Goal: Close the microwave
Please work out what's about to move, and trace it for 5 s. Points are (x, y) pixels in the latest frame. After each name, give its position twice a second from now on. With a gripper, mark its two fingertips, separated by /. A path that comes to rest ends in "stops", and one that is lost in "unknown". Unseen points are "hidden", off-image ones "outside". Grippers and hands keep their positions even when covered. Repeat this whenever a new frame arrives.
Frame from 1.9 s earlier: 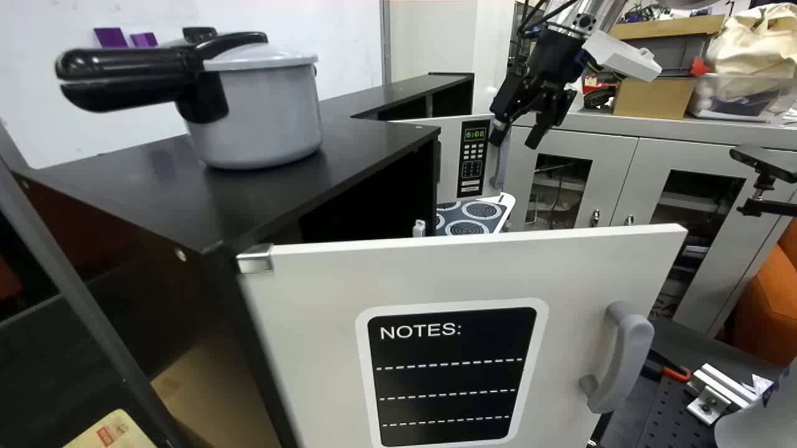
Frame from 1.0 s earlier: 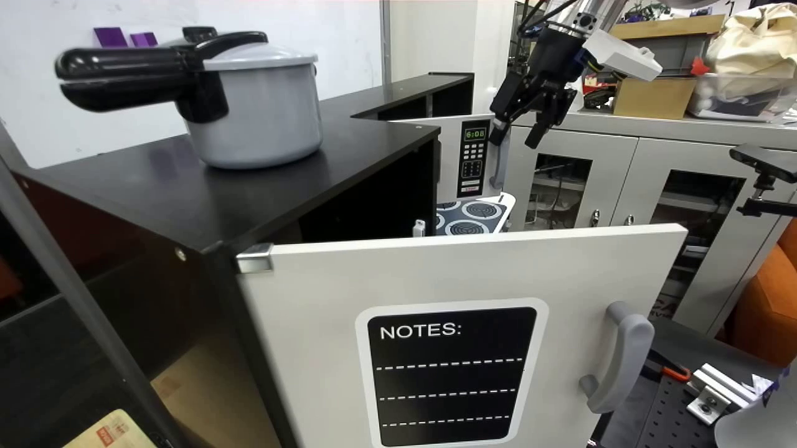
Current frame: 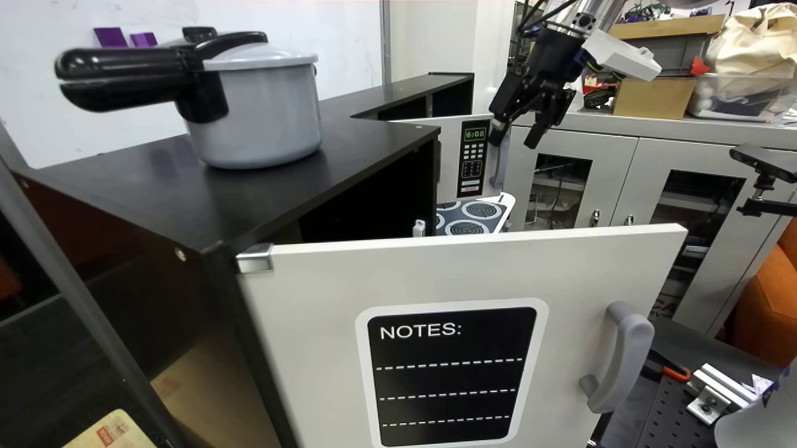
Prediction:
gripper: (527, 145)/(495, 144) (525, 147)/(493, 148) (514, 140)/(482, 143) (513, 144)/(481, 150) (515, 138)/(482, 145) (521, 137)/(486, 143) (520, 132)/(479, 136) (521, 132)/(477, 138) (523, 133)/(479, 140) (524, 143)/(480, 150) (517, 146)/(474, 154)

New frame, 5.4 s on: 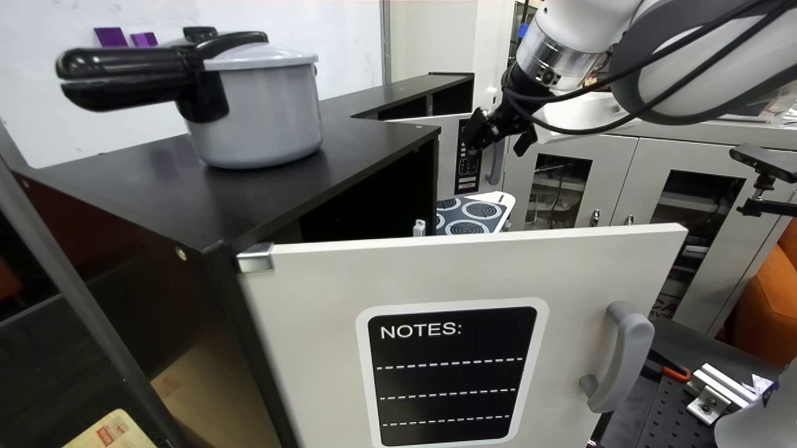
white toy microwave door: (436, 158) (436, 158) (436, 158) (436, 158) (435, 157) (430, 155) (425, 153) (420, 152) (414, 150) (407, 148) (399, 146)
gripper: (514, 151)/(471, 160) (516, 149)/(472, 159) (511, 154)/(477, 161) (498, 160)/(488, 162) (497, 160)/(489, 161) (487, 154)/(479, 155) (477, 149)/(469, 150) (468, 146)/(460, 147) (458, 143)/(451, 144) (434, 138)/(428, 139) (432, 138)/(425, 139)

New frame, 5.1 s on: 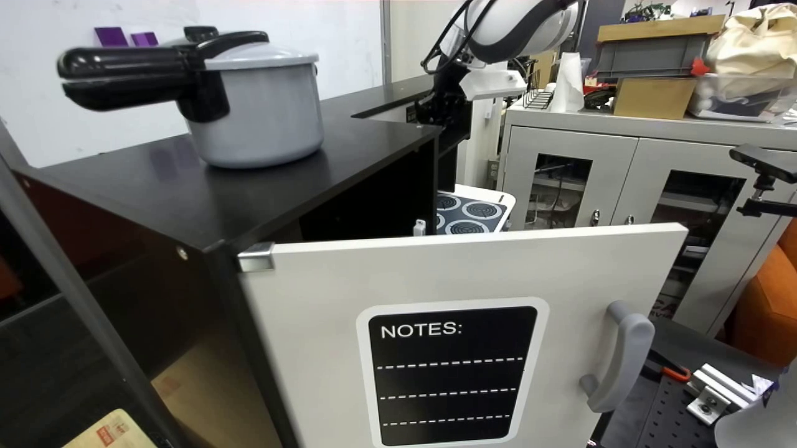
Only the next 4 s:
gripper: (432, 138)/(425, 140) (438, 136)/(420, 140) (442, 136)/(421, 140) (465, 135)/(435, 141) (479, 132)/(449, 138) (490, 106)/(458, 109) (496, 113)/(463, 116) (514, 118)/(481, 121) (527, 123)/(494, 126)

